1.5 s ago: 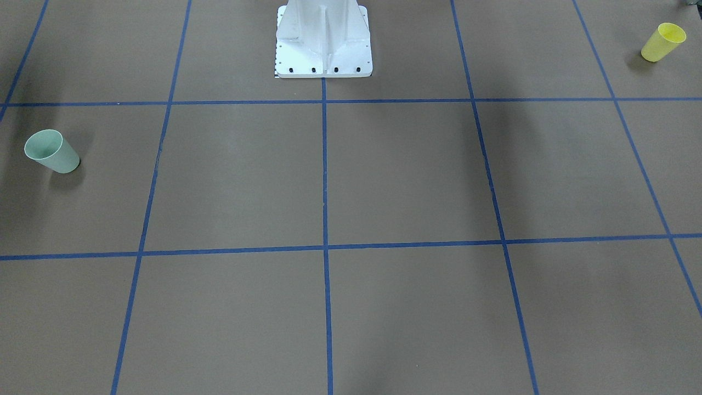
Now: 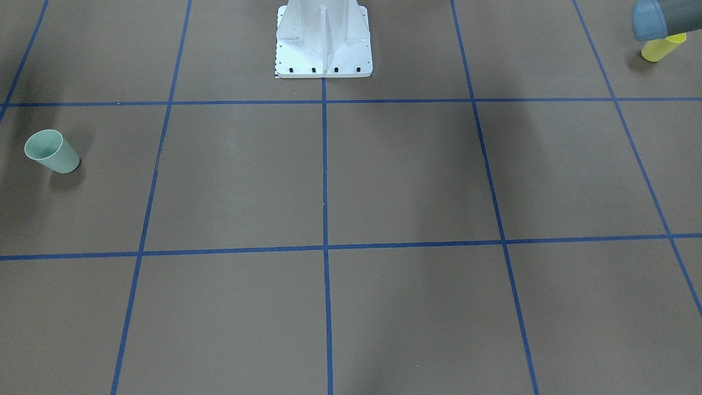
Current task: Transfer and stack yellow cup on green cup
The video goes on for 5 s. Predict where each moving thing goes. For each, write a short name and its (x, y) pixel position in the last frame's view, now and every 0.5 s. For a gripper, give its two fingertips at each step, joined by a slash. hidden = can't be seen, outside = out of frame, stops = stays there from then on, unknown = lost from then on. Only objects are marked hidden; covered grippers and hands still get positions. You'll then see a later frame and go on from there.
robot's left gripper: outside outside outside outside (689, 72)/outside (672, 57)/(700, 77) (667, 39)/(697, 54) (660, 37)/(689, 49) (658, 40)/(687, 52) (653, 40)/(680, 51) (649, 37)/(677, 47)

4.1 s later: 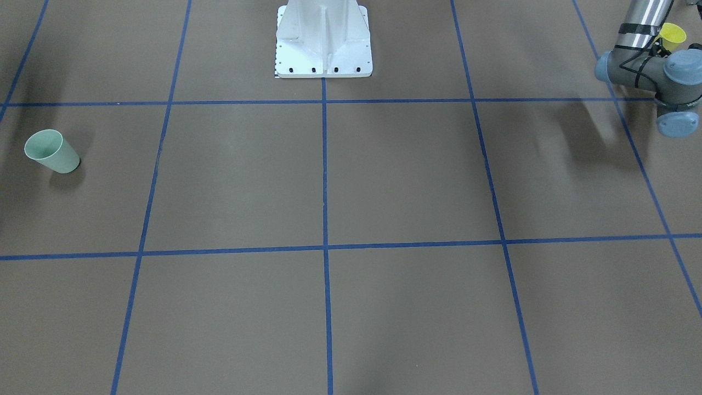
robot's left gripper: (659, 40)/(687, 52) (650, 40)/(678, 51) (650, 35)/(678, 45) (650, 33)/(677, 41) (653, 31)/(680, 40) (656, 31)/(676, 38) (671, 22)/(690, 31) outside outside outside outside

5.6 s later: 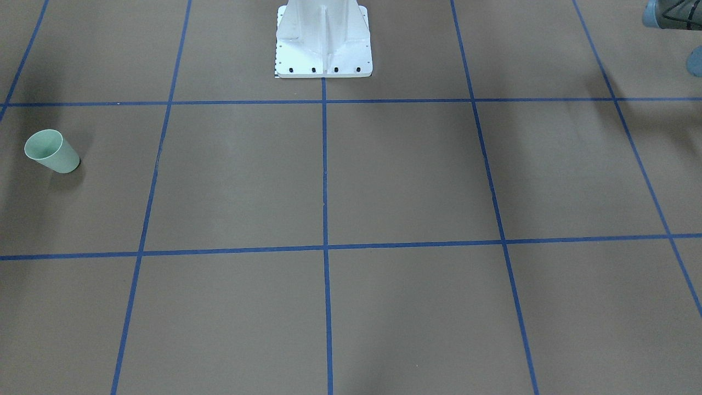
yellow cup: hidden hidden hidden hidden hidden hidden (698, 163) (655, 123) (540, 118) (438, 117) (373, 127)
robot's left gripper: outside outside outside outside outside outside outside/(678, 161) (640, 157)/(609, 123) (516, 148)/(499, 114) (420, 148)/(413, 116) (362, 156)/(355, 126)
robot's right gripper: outside outside outside outside outside outside outside outside outside (47, 152)/(8, 168) (163, 125)/(123, 140)

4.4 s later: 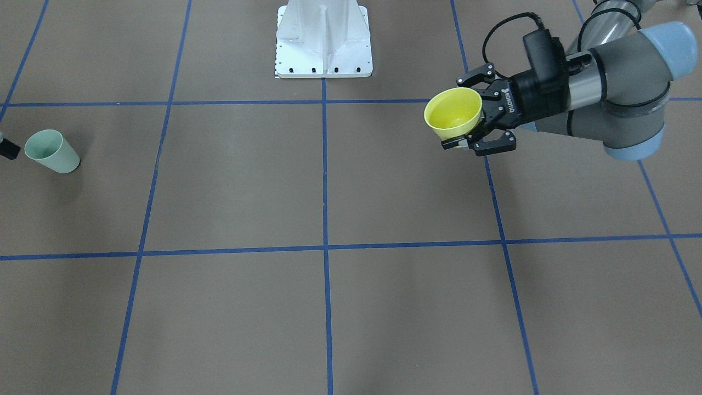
yellow cup: (454, 114) (389, 125) (342, 124) (320, 115) (313, 107) (311, 103) (308, 100) (308, 100) (308, 103) (308, 103) (300, 108)
robot's left gripper: (437, 146)/(430, 112) (375, 155)/(368, 125) (331, 153)/(324, 124) (310, 139)/(304, 110) (306, 133)/(301, 103) (302, 127)/(297, 98) stops
robot's right gripper: (20, 157)/outside (132, 131)/(92, 147) (239, 119)/(197, 133) (286, 118)/(243, 133) (298, 113)/(256, 129) (302, 110)/(261, 126) (304, 108)/(264, 123) (305, 107)/(265, 122) (301, 99)/(261, 116) (304, 105)/(265, 119) (296, 108)/(285, 112)

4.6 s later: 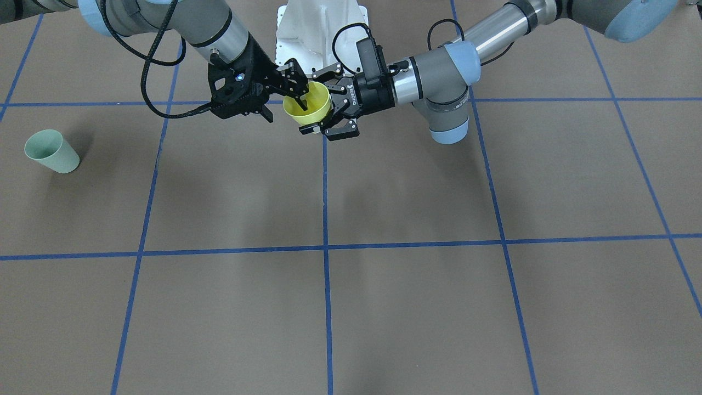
yellow cup: (308, 103) (296, 110) (284, 117) (272, 124) (203, 151) (115, 182) (58, 190) (28, 179) (0, 168) (0, 164) (0, 160)
robot's left gripper: (300, 131)/(294, 102) (300, 129)/(295, 100) (303, 128)/(296, 89) (306, 133)/(298, 94) (309, 142)/(298, 103) (327, 178)/(309, 140) (387, 233)/(359, 195) (518, 272)/(478, 239) (646, 275)/(598, 249) outside/(701, 216) outside
robot's right gripper: (304, 106)/(268, 119) (293, 108)/(288, 110) (279, 118)/(277, 119) (254, 133)/(252, 134) (208, 158)/(206, 158) (100, 197)/(98, 197) (7, 201)/(5, 201) outside outside outside outside

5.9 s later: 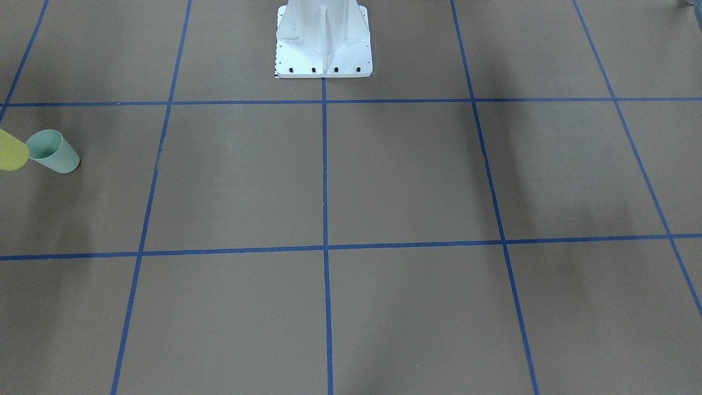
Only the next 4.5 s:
yellow cup: (4, 148) (10, 127) (13, 124) (15, 122) (24, 127) (31, 132) (37, 138) (44, 144) stops
robot's right gripper: outside outside outside outside (2, 135)/outside (10, 140)/(8, 141) (10, 143)/(8, 143) (20, 140)/outside (27, 133)/outside (4, 145)/outside

